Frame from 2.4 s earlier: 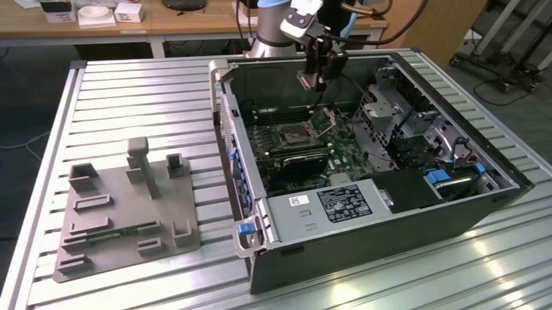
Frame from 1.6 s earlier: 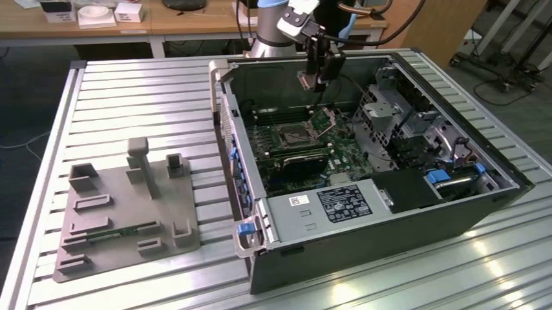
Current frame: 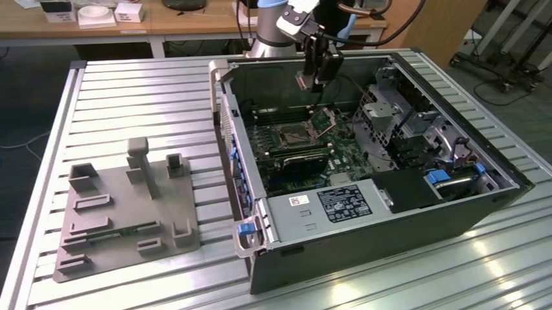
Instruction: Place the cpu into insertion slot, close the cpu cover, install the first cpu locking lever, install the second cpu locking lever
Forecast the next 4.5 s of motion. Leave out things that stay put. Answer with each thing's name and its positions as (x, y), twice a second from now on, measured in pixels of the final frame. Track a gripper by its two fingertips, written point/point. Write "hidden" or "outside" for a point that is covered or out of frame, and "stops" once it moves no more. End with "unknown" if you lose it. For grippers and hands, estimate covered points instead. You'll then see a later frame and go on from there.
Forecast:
silver CPU chip: (308, 80) (307, 80) (306, 82) (305, 84) (305, 87) (304, 89) stops
gripper: (316, 96)/(309, 82) (315, 96)/(308, 82) (315, 97)/(308, 82) (314, 99)/(307, 85) (313, 101)/(307, 87) (313, 103)/(306, 89) (313, 104)/(306, 90) stops

